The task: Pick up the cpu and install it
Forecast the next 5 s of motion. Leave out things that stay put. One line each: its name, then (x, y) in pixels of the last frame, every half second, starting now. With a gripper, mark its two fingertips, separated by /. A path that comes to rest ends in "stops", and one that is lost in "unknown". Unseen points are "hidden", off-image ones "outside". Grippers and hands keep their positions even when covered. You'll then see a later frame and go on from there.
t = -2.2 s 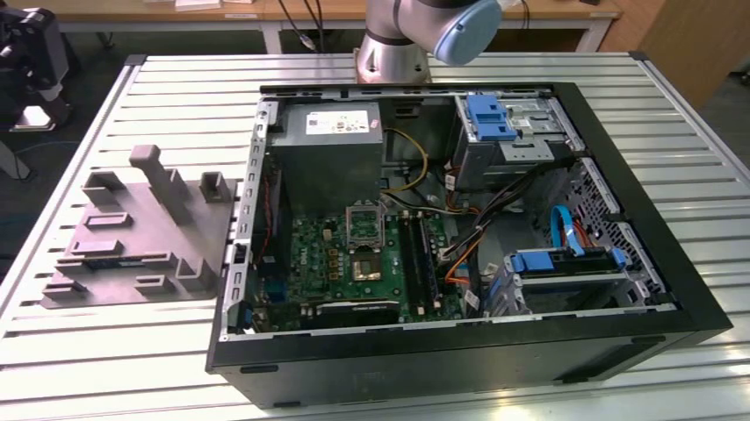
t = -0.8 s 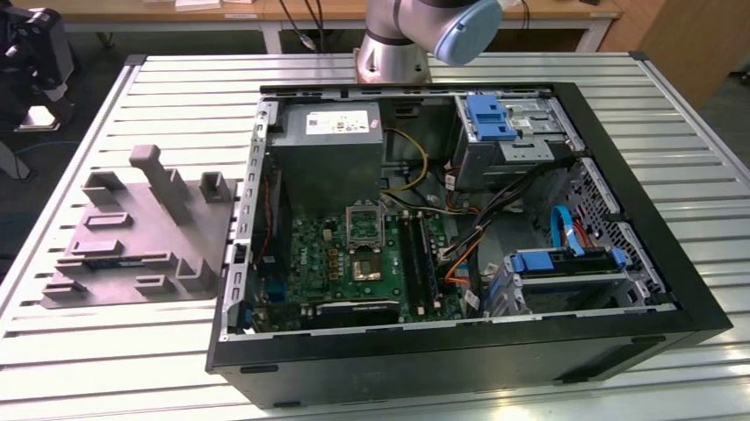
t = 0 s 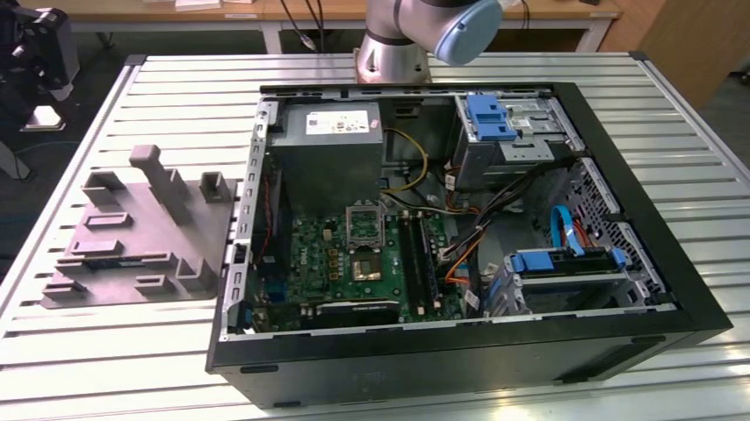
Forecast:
square silver CPU chip: (45, 118) (47, 118) (49, 118) (51, 118) (54, 118) (55, 117) (57, 117) (59, 117) (61, 117) stops
gripper: (75, 126)/(36, 129) (76, 126)/(38, 129) (79, 126)/(40, 129) (81, 126)/(42, 129) (83, 126)/(45, 129) (85, 126)/(46, 128) (87, 126)/(48, 128) (88, 126)/(50, 128) (90, 125)/(52, 128) stops

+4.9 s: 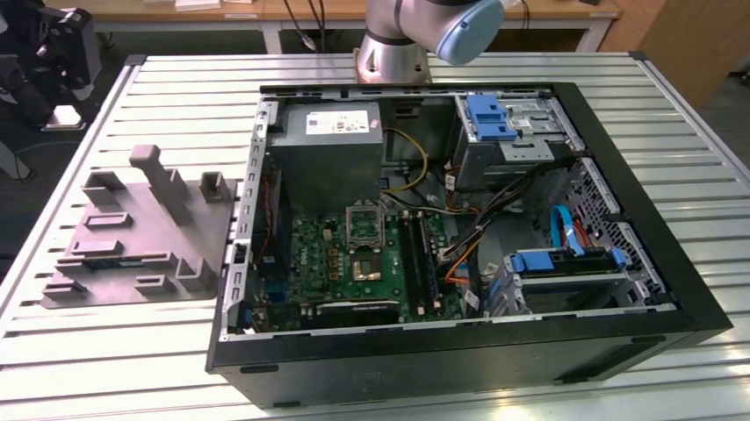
square silver CPU chip: (66, 117) (68, 117) (70, 117) (73, 117) (75, 117) (76, 117) (78, 117) (79, 116) stops
gripper: (94, 125)/(55, 128) (96, 125)/(58, 128) (99, 125)/(61, 128) (102, 125)/(63, 128) (103, 125)/(64, 128) (104, 125)/(66, 128) (105, 125)/(67, 127) (106, 125)/(68, 127) stops

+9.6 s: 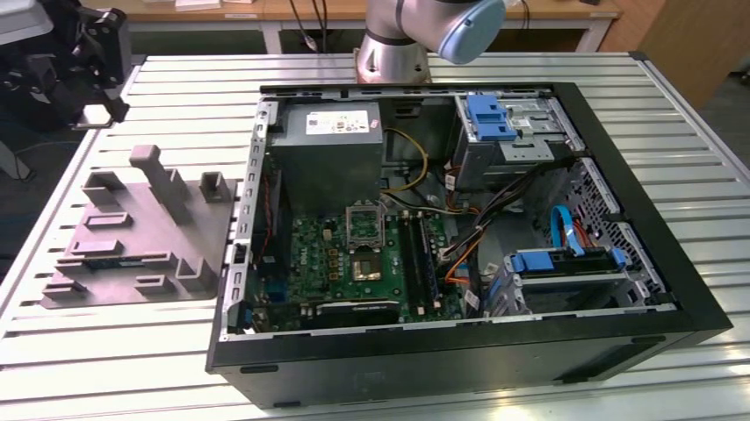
square silver CPU chip: (96, 116) (98, 116) (100, 116) (101, 116) (103, 116) (104, 116) (106, 116) (107, 116) stops
gripper: (123, 124)/(85, 127) (124, 124)/(86, 127) (126, 124)/(88, 127) (128, 124)/(90, 126) (130, 124)/(91, 126) (131, 124)/(93, 126) (132, 124)/(94, 126) stops

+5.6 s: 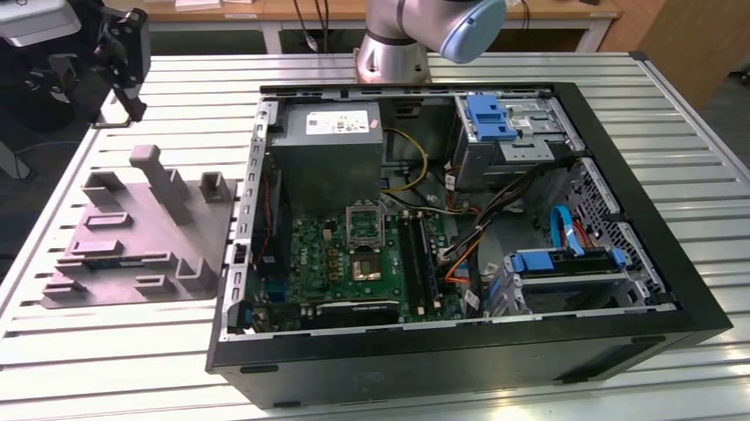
square silver CPU chip: (114, 116) (115, 116) (118, 116) (121, 116) (123, 115) (126, 115) (128, 115) (130, 115) (132, 115) stops
gripper: (140, 123)/(102, 126) (142, 123)/(104, 126) (144, 123)/(106, 126) (147, 123)/(109, 126) (149, 123)/(111, 125) (152, 123)/(114, 125) (154, 123)/(116, 125) (157, 122)/(119, 125) (159, 122)/(121, 125) stops

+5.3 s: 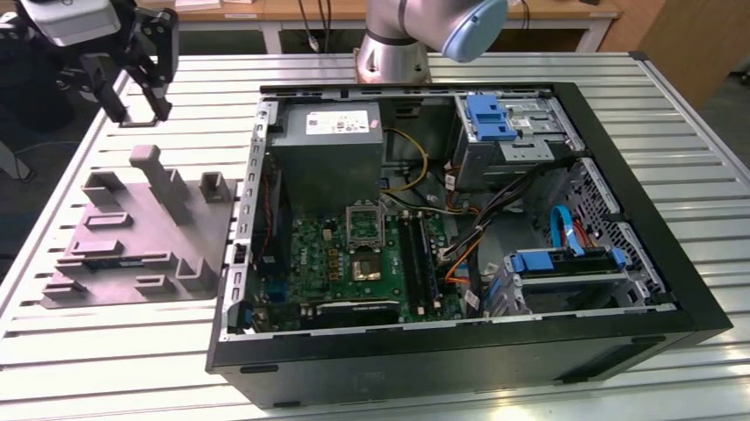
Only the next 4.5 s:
square silver CPU chip: (138, 115) (141, 115) (144, 115) (146, 115) (149, 115) (151, 115) (154, 115) (157, 115) (161, 115) (165, 115)
gripper: (165, 122)/(128, 125) (168, 122)/(130, 125) (170, 122)/(132, 124) (173, 122)/(135, 124) (175, 122)/(137, 124) (178, 121)/(140, 124) (180, 121)/(143, 124) (183, 121)/(146, 124) (187, 121)/(150, 124) (191, 121)/(154, 123)

